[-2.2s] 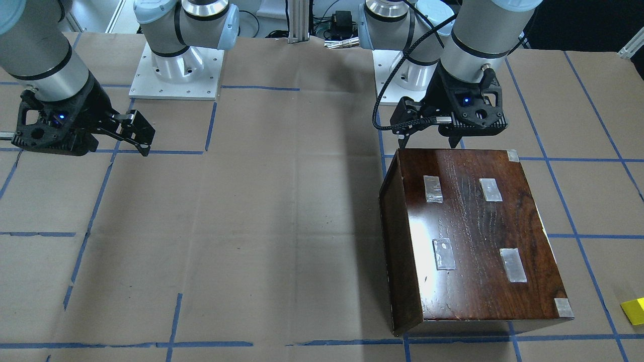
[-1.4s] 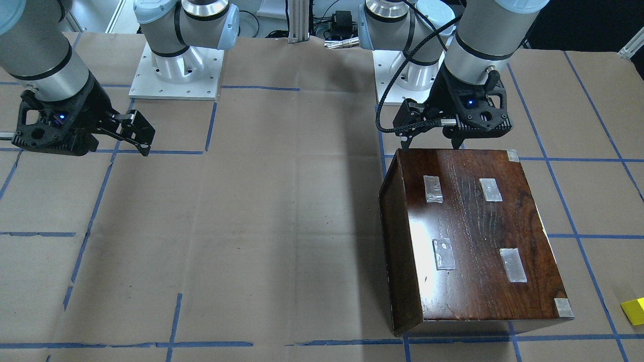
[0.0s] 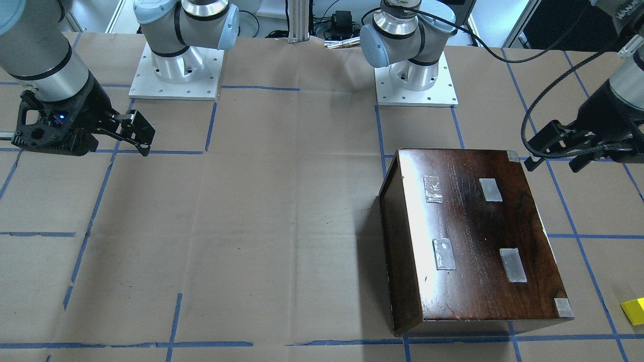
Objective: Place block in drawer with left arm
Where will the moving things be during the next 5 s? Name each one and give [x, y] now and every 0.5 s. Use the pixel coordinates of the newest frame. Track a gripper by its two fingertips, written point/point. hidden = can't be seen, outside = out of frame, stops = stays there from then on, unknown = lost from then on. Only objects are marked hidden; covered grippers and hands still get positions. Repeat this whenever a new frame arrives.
light wooden drawer: hidden hidden hidden hidden hidden hidden hidden hidden [493, 238] [502, 238] [511, 238]
robot's left gripper: [570, 169]/[529, 168] [600, 182]/[562, 177] [607, 202]/[571, 195] [594, 214]/[562, 208] [581, 222]/[551, 216] [569, 227]/[541, 222] [565, 232]/[538, 226] [565, 237]/[537, 231] [572, 238]/[543, 233] [577, 240]/[548, 234] [585, 240]/[555, 235]

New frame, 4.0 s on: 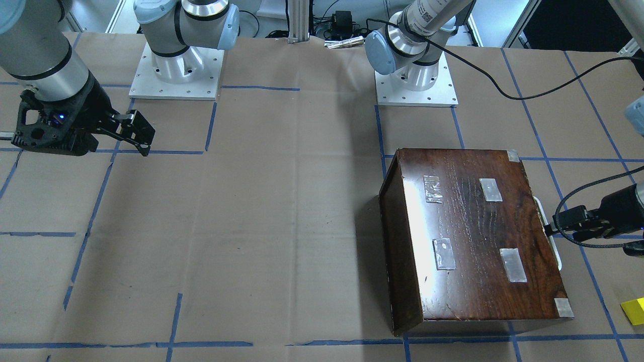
light wooden drawer: [493, 238] [502, 238] [512, 238] [521, 238] [531, 238] [536, 238] [540, 238] stops
robot's left gripper: [572, 238]/[543, 233] [577, 240]/[548, 234] [586, 240]/[556, 235] [598, 235]/[567, 231] [611, 234]/[579, 230] [625, 232]/[592, 227] [629, 230]/[596, 226] [631, 229]/[598, 224] [638, 228]/[604, 223] outside/[626, 221] outside

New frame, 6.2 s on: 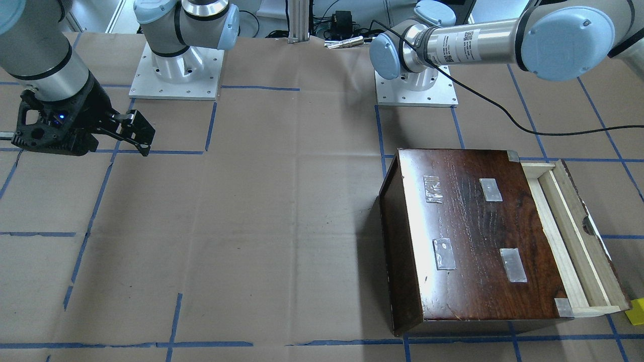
yellow block: [636, 311] hidden hidden hidden hidden [642, 199] [615, 207] [589, 214] [575, 223] [568, 225] [560, 227]
robot's left gripper: outside outside/[633, 311] outside/[634, 305] outside outside outside/[640, 198] [602, 195]/[580, 195] [583, 207]/[561, 207] [579, 220]/[557, 220] [576, 223]/[554, 223] [587, 220]/[553, 220]

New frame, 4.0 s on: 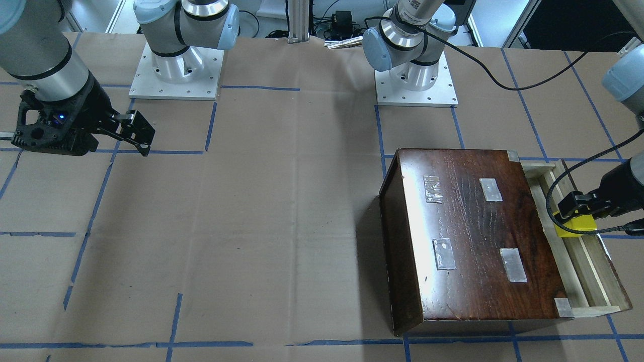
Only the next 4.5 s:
yellow block: [575, 223] [567, 225] [560, 227] stops
robot's left gripper: [579, 221]/[557, 221] [576, 223]/[554, 223] [589, 220]/[553, 219] [605, 206]/[563, 207] [588, 181]/[544, 182] [529, 153]/[484, 157] [476, 148]/[429, 152] [456, 147]/[410, 150] stops

